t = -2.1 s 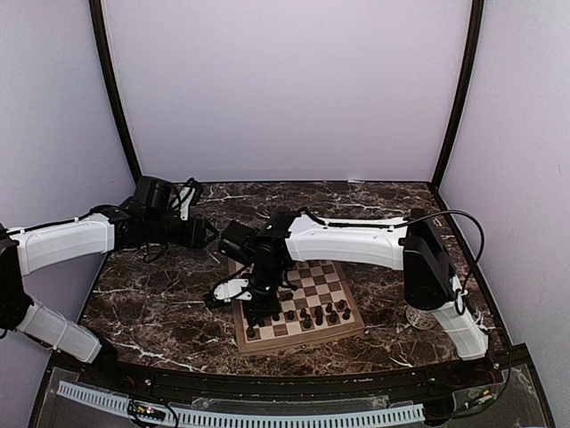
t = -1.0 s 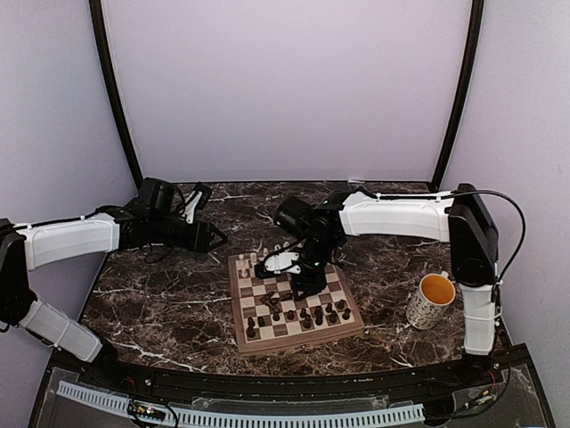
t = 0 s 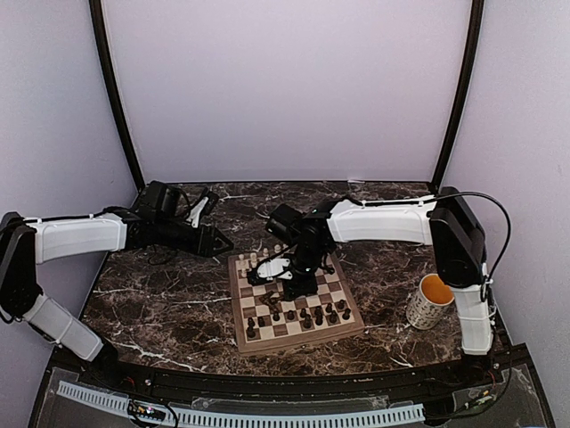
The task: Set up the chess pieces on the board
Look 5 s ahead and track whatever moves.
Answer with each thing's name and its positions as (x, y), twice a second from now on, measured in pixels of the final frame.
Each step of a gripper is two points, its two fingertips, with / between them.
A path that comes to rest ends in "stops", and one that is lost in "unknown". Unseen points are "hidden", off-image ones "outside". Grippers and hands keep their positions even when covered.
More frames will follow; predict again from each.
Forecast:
tall dark chess piece: (286, 295) (275, 284) (274, 276) (272, 269) (271, 264) (272, 262) (269, 250) (254, 227) (255, 231) (253, 225) (272, 258)
robot's left gripper: (221, 244)/(232, 246) (242, 251)/(251, 254) (257, 264)/(264, 266) (265, 275)/(269, 274) (268, 272)/(270, 272) (269, 271)/(270, 271) (262, 256)/(263, 257) (251, 234)/(252, 237) (253, 239)/(254, 242) (252, 237)/(254, 243) (222, 207)/(237, 221)
robot's right gripper: (289, 299)/(288, 294) (287, 284)/(286, 279) (285, 276)/(285, 271) (281, 267)/(281, 262) (280, 267)/(280, 261) (280, 269)/(280, 260) (299, 223)/(303, 209) (280, 226)/(278, 230) (262, 230)/(261, 234) (259, 228)/(259, 230) (281, 248)/(282, 245)

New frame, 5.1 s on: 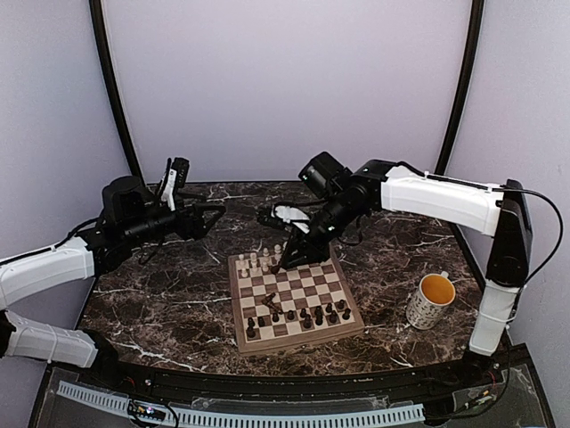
tall dark chess piece: (277, 267) (289, 312) (294, 322) (296, 325) stops
dark chess bishop: (273, 306) hidden hidden hidden hidden hidden (273, 306) (271, 307) (268, 305) (266, 294) (265, 273)
dark chess knight: (268, 298) hidden hidden hidden hidden hidden (268, 298) (267, 299) (263, 297) (261, 285) (263, 248)
robot's left gripper: (206, 199)/(225, 209) (200, 202)/(219, 209) (202, 204)/(221, 211) (204, 205)/(222, 212) (206, 207)/(223, 214) (236, 240)/(253, 247) (257, 283)/(271, 290) (263, 298)/(273, 303) (258, 294)/(265, 298) (266, 281)/(269, 283) (258, 235)/(261, 236)
robot's right gripper: (283, 267)/(284, 263) (291, 319)/(290, 313) (300, 325)/(298, 319) (299, 328)/(297, 321) (299, 331)/(295, 319) (311, 285)/(309, 270) (324, 268)/(324, 254) (325, 266)/(326, 253) (325, 266)/(325, 253) (324, 262)/(324, 249) (324, 231)/(327, 219)

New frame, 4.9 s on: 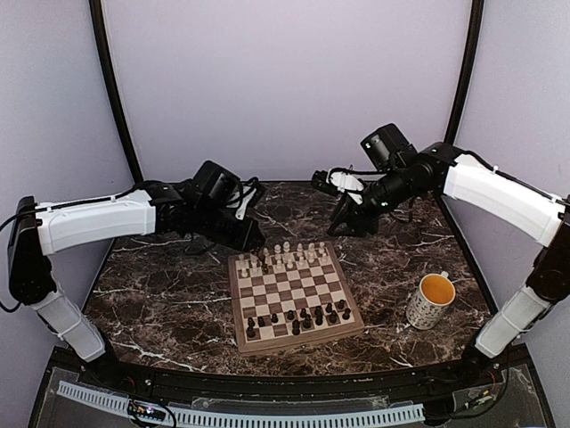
dark chess bishop: (265, 267) (268, 294) (268, 294) (268, 294) (268, 294) (268, 294) (268, 291) (269, 292) (277, 319) (279, 327) (278, 326)
dark chess knight: (262, 255) (265, 228) (258, 227) (224, 210) (215, 205) (218, 207) (219, 208) (220, 210) (221, 212) stops
robot's left gripper: (261, 242)/(264, 243) (267, 215)/(269, 216) (258, 218)/(260, 219) (222, 196)/(224, 197) (215, 196)/(218, 196) (217, 198)/(220, 199) (219, 201)/(221, 201) (220, 203)/(223, 203) stops
robot's right gripper: (328, 234)/(331, 221) (308, 233)/(310, 227) (305, 256)/(307, 244) (276, 287)/(277, 272) (267, 293)/(268, 279) (268, 295)/(268, 288) (267, 294)/(267, 291) (268, 286)/(268, 282) (278, 324)/(277, 321) stops

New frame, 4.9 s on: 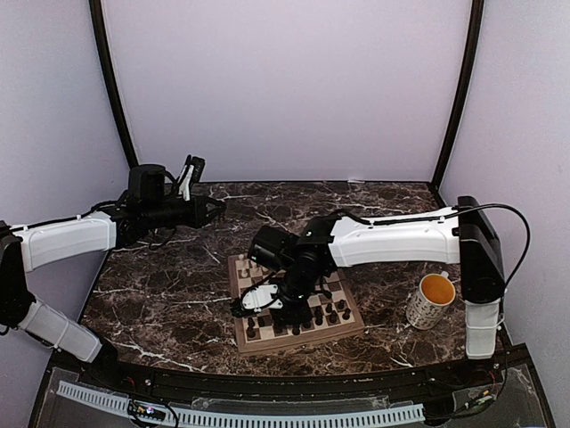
dark chess knight: (223, 214) (224, 216) (224, 216) (225, 217) (226, 217) (231, 216) (251, 212) (259, 208) (263, 206) stops
robot's left gripper: (222, 206)/(224, 206) (223, 208)/(226, 208) (224, 208)/(226, 209) (225, 210)/(227, 211) (226, 212)/(228, 212) (232, 209)/(234, 209) (253, 203)/(253, 204) (261, 193)/(261, 194) (265, 194)/(265, 195) (266, 196)/(267, 198) (269, 200)/(270, 201)
robot's right gripper: (277, 327)/(276, 323) (278, 328)/(276, 321) (279, 330)/(278, 324) (280, 330)/(278, 323) (281, 330)/(279, 320) (281, 304)/(278, 288) (281, 232)/(285, 219) (266, 225)/(269, 214) (262, 220)/(264, 211) (262, 217)/(263, 214) (264, 220)/(265, 216)

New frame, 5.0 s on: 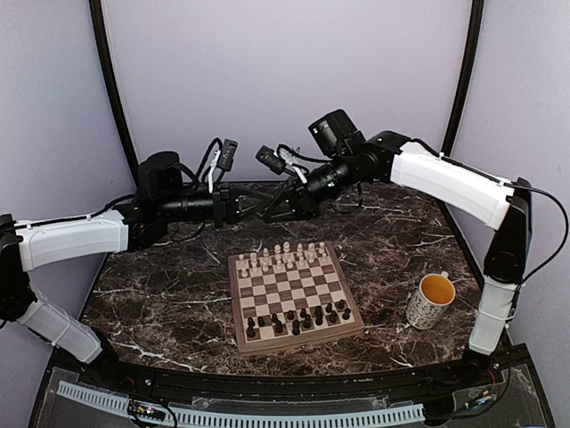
dark chess knight: (266, 209) (265, 217) (250, 247) (264, 311) (263, 323) (265, 328) stops
robot's left gripper: (269, 200)/(270, 201) (269, 209)/(269, 211) (248, 239)/(249, 241) (267, 302)/(267, 305) (265, 317)/(266, 320) (268, 321)/(269, 324) (274, 320)/(275, 323) (274, 321)/(275, 324) stops
robot's right gripper: (264, 220)/(265, 216) (266, 227)/(267, 223) (303, 243)/(302, 225) (316, 236)/(318, 217) (315, 238)/(316, 220) stops

